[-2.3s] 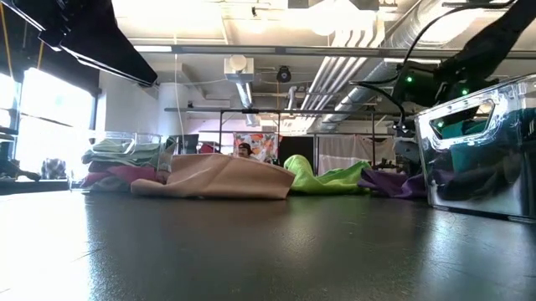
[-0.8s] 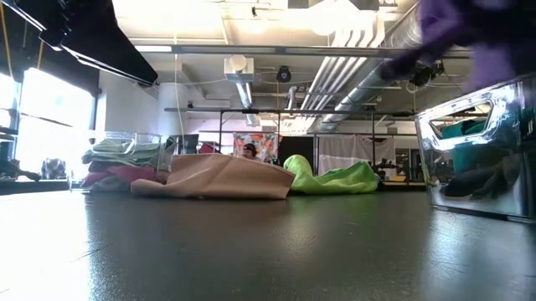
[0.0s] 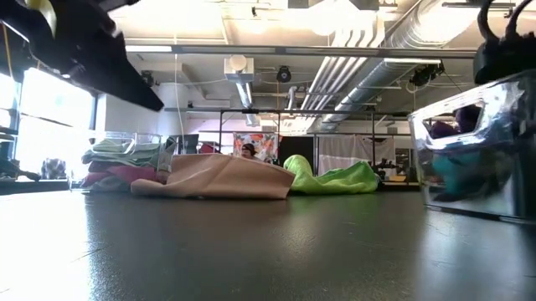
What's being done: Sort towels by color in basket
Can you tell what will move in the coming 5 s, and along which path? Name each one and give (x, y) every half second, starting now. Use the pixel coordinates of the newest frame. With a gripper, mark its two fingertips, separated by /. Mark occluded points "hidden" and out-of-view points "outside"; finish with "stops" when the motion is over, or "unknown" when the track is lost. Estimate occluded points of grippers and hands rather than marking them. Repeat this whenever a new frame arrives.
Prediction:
purple towel: (486, 125) (482, 119) (484, 110) (481, 124) (471, 119) (474, 112) (477, 122) (480, 133) (477, 126) (476, 116) (471, 112)
clear basket of dark towels: (480, 151) (476, 151) (475, 150) (475, 150) (466, 151) stops
left gripper: (163, 105)/(159, 110) (162, 116)/(156, 123) stops
right gripper: (516, 153)/(509, 153) (519, 144)/(511, 144) (488, 89)/(483, 87) (518, 156)/(511, 156) (519, 142)/(513, 142) (487, 92)/(482, 89) (464, 117)/(459, 112) (492, 151)/(486, 149) (503, 117)/(497, 114) (513, 121)/(507, 118) (515, 136)/(508, 134)

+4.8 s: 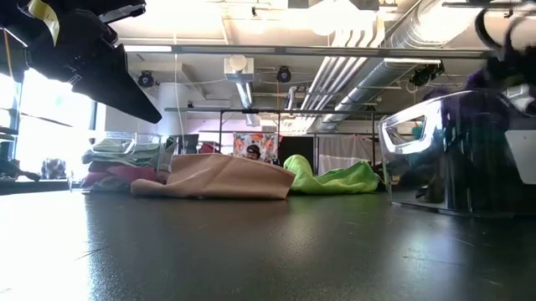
purple towel: (477, 107) (462, 119) (462, 119) (462, 119) (468, 132) (471, 131) (471, 134) stops
right gripper: (518, 157)/(511, 156) (511, 104)/(504, 101) (514, 126)/(508, 124) (488, 114)/(482, 111) (476, 142)/(468, 140) (466, 127)/(460, 125) (449, 110)/(443, 106) (458, 124)/(452, 122) (459, 113)/(453, 110) (495, 140)/(489, 138) (494, 152)/(487, 150)

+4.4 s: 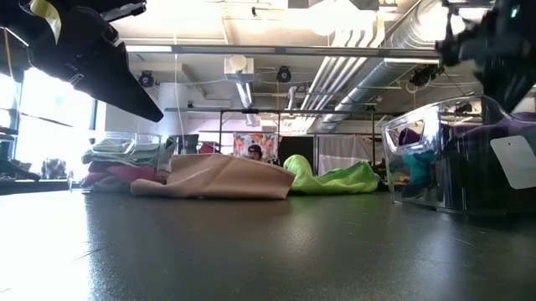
purple towel: (472, 133) (473, 135) (475, 138) (476, 140) (474, 126) stops
peach towel: (220, 178) (220, 178) (220, 178) (220, 178) (220, 178) (220, 178) (220, 178) (220, 178) (220, 178) (222, 184) (233, 162)
left gripper: (163, 115)/(157, 122) (163, 115)/(157, 122) (163, 115)/(157, 122) (163, 115)/(157, 122) (163, 115)/(157, 122) (163, 115)/(157, 122) (197, 98)/(192, 104) (239, 75)/(234, 81) (247, 133)/(243, 137) (246, 182)/(235, 180) (232, 131)/(226, 132)
right gripper: (496, 137)/(489, 135) (494, 150)/(487, 148) (492, 162)/(486, 161) (491, 174)/(484, 172) (478, 98)/(472, 95) (429, 85)/(423, 79) (373, 63)/(370, 68) (318, 35)/(319, 53) (306, 19)/(307, 38) (307, 26)/(308, 42) (307, 28)/(308, 44)

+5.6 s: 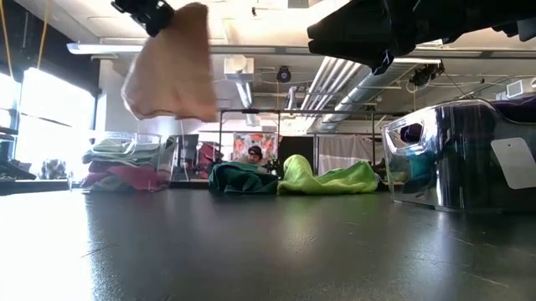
peach towel: (173, 73) (148, 104) (130, 144) (130, 154) (138, 145) (135, 146) (134, 146) (124, 156) (118, 156) stops
left gripper: (168, 27)/(163, 30) (156, 71)/(150, 74) (136, 138)/(129, 140) (137, 149)/(131, 151) (155, 125)/(147, 127) (125, 120)/(118, 120) (157, 108)/(150, 110) (139, 153)/(133, 155) (150, 133)/(144, 135) (173, 102)/(167, 105) (200, 107)/(194, 114)
right gripper: (307, 30)/(308, 46) (307, 31)/(308, 47) (305, 37)/(308, 55) (303, 44)/(307, 61) (303, 45)/(307, 62) (301, 51)/(304, 67) (300, 52)/(303, 67) (300, 53)/(303, 68) (299, 62)/(304, 77) (299, 83)/(306, 96) (298, 137)/(310, 143)

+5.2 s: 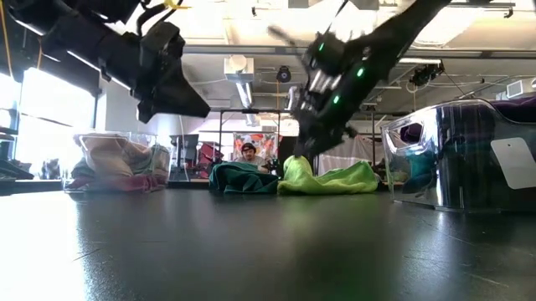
lime green towel: (327, 179) (327, 181) (304, 165) (280, 149) (261, 133) (263, 116) (251, 94) (164, 63) (121, 104) (121, 118) (126, 121)
left gripper: (210, 110)/(205, 117) (214, 119)/(209, 126) (229, 89)/(223, 96) (244, 59)/(237, 67) (261, 40)/(252, 46) (284, 66)/(273, 64) (290, 77)/(279, 70) (191, 53)/(187, 51) (143, 106)/(137, 105) (139, 110)/(124, 107) (142, 107)/(116, 101)
right gripper: (297, 159)/(312, 162) (294, 189)/(301, 186) (290, 143)/(296, 143) (286, 97)/(290, 100) (282, 55)/(284, 60) (280, 29)/(283, 36) (284, 6)/(287, 22) (304, 20)/(303, 39) (305, 31)/(305, 50) stops

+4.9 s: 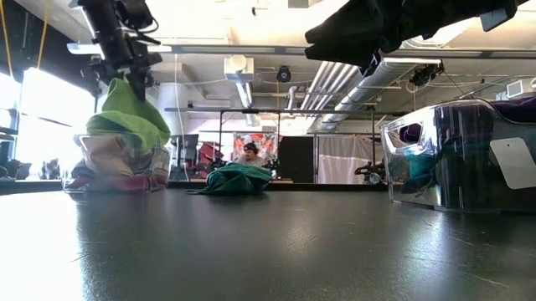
lime green towel: (127, 120) (124, 129) (123, 140) stops
dark green towel: (236, 181) (236, 181) (236, 181) (236, 181) (236, 181) (242, 176) (248, 172) (256, 154) (268, 117) (246, 110) (277, 92)
left gripper: (143, 101)/(117, 94) (138, 126)/(115, 122) (139, 143)/(117, 141) (144, 104)/(126, 105) (241, 88)/(229, 94) (247, 116)/(237, 120) (252, 144)/(245, 145) (255, 139)/(250, 140) (255, 86)/(250, 88) (266, 70)/(260, 72) (239, 56)/(234, 57)
right gripper: (305, 35)/(305, 54) (305, 36)/(305, 54) (306, 37)/(306, 54) (307, 40)/(307, 58) (305, 32)/(305, 50) (318, 26)/(319, 40) (332, 20)/(334, 30) (330, 28)/(331, 37) (307, 59)/(303, 71) (257, 69)/(260, 84) (272, 62)/(274, 70)

